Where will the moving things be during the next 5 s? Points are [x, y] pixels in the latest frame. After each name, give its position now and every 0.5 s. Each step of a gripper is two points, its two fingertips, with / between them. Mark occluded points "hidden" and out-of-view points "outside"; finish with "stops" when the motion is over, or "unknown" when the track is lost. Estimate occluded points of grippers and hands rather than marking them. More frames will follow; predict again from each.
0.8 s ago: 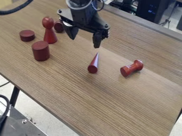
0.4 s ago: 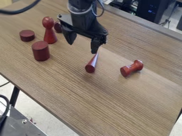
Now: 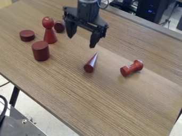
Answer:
dark red wooden cone: [91, 64] [92, 64] [92, 64] [92, 64] [92, 64] [92, 64] [92, 64] [97, 65] [99, 66] [87, 54] [75, 43]
black robot gripper: [70, 38]/[92, 48] [69, 35]/[90, 42] [67, 36]/[87, 43] [72, 46]/[92, 53] [73, 57]/[93, 64] [78, 63]/[99, 70] [84, 66]/[105, 74] [91, 68]/[104, 72] [94, 68]/[103, 71] [82, 57]/[91, 59] [69, 46]/[80, 48]

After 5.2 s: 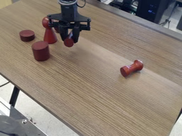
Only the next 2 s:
dark red wooden cone: [70, 39] [68, 38] [66, 37] [64, 36] [61, 36]
red wooden pawn with round head: [49, 31] [49, 29] [48, 27] [48, 25] [48, 25]
black robot gripper: [65, 42]/[75, 43] [63, 41]/[73, 41] [60, 40]/[71, 40] [58, 38]/[70, 38] [54, 34]/[72, 35]

